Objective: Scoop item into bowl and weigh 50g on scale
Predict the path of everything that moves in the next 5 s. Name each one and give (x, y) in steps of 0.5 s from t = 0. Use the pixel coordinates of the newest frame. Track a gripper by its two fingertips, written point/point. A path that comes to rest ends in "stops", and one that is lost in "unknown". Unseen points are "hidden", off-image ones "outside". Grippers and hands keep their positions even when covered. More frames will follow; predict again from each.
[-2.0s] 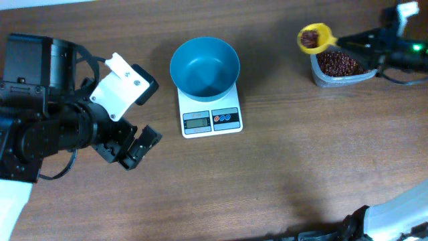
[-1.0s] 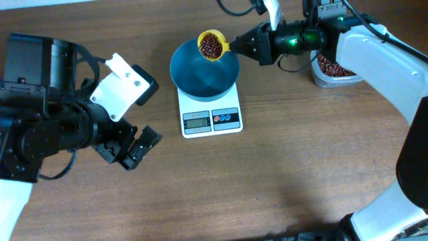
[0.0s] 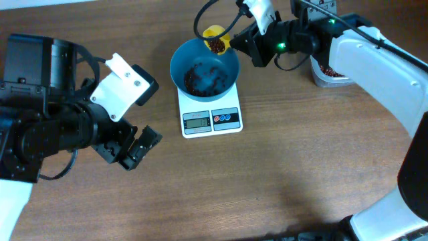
yellow measuring scoop: (225, 42) (222, 40) (221, 37) (224, 27) (271, 31) (360, 52) (354, 58) (355, 51) (335, 36) (295, 35) (242, 42)
robot's right gripper: (232, 42)/(232, 42) (229, 39)/(229, 39) (229, 44)/(230, 44) (229, 50)/(229, 50) (321, 5)/(322, 5) (356, 58)/(356, 58) (340, 61)/(340, 61) (370, 52)/(370, 53) (366, 35)/(366, 35) (271, 42)/(271, 42) (233, 43)/(233, 43)

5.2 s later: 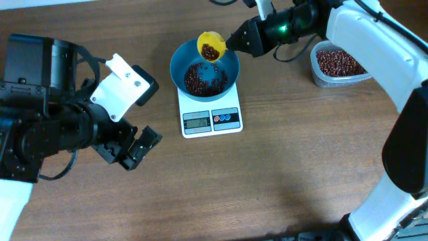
yellow measuring scoop: (221, 46) (227, 38) (228, 37) (226, 39) (223, 42) (223, 38) (304, 28) (365, 34) (359, 44) (354, 53) (315, 51)
robot's right gripper: (228, 44)/(228, 43) (232, 35)/(232, 35) (229, 37)/(229, 37) (225, 44)/(225, 44) (228, 44)/(228, 44) (226, 38)/(226, 38) (273, 22)/(273, 22) (364, 30)/(364, 30) (341, 56)/(341, 56) (341, 60)/(342, 60) (349, 40)/(349, 40)

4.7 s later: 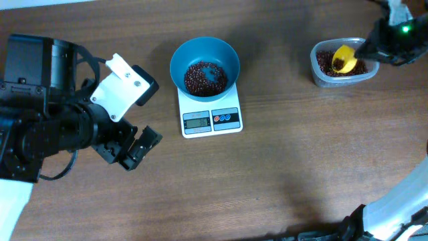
yellow measuring scoop: (352, 57) (291, 47) (244, 47) (228, 42) (227, 32) (224, 33) (223, 33) (222, 33) (232, 23) (295, 40) (336, 57)
robot's right gripper: (356, 55)/(356, 55) (327, 33)/(327, 33) (240, 49)/(240, 49) (232, 36)/(232, 36) (233, 32)/(233, 32) (226, 33)/(227, 33) (227, 34)/(228, 34) (228, 33)/(228, 32) (231, 33)/(231, 32) (356, 28)/(356, 28) (332, 53)/(332, 53)

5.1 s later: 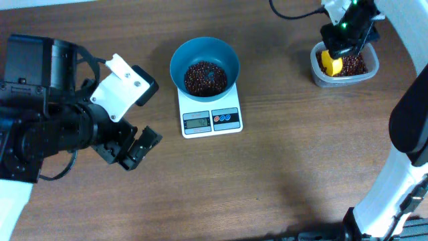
yellow measuring scoop: (335, 58) (336, 62) (364, 58) (349, 42) (254, 44) (227, 42) (230, 38) (224, 40) (223, 37) (219, 35) (218, 37)
robot's right gripper: (334, 57)/(334, 57) (335, 63)/(335, 63) (371, 56)/(371, 56) (363, 44)/(363, 44) (253, 42)/(253, 42) (232, 39)/(232, 39) (233, 37)/(233, 37) (226, 40)/(226, 40) (225, 37)/(225, 37) (221, 36)/(221, 36) (220, 38)/(220, 38)

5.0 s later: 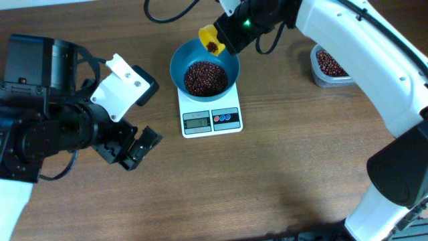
yellow measuring scoop: (218, 37) (220, 32) (215, 38) (217, 36) hidden hidden hidden hidden (346, 136) stops
robot's right gripper: (220, 38)/(220, 38) (222, 33)/(222, 33) (218, 42)/(218, 41) (223, 39)/(223, 38) (207, 47)/(207, 46) (266, 12)/(266, 12) outside (353, 113)/(353, 114) (343, 122)/(370, 142) (365, 69)/(388, 89) (370, 31)/(385, 43)

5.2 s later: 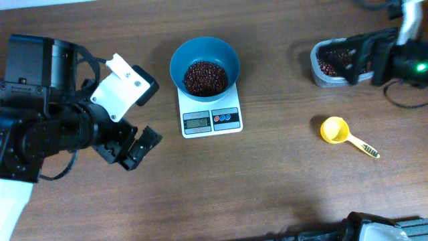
robot's left gripper: (124, 105)/(161, 138) (124, 105)/(161, 138) (124, 105)/(161, 138) (124, 105)/(161, 138) (124, 105)/(161, 138) (124, 105)/(161, 138) (124, 105)/(161, 138) (124, 105)/(161, 138) (74, 131)/(132, 154) (43, 168)/(106, 172) (32, 161)/(94, 155)
robot's right gripper: (317, 54)/(343, 44) (301, 122)/(344, 98) (294, 126)/(336, 102) (294, 126)/(336, 105) (292, 122)/(334, 104) (304, 117)/(348, 103) (313, 112)/(358, 105) stops

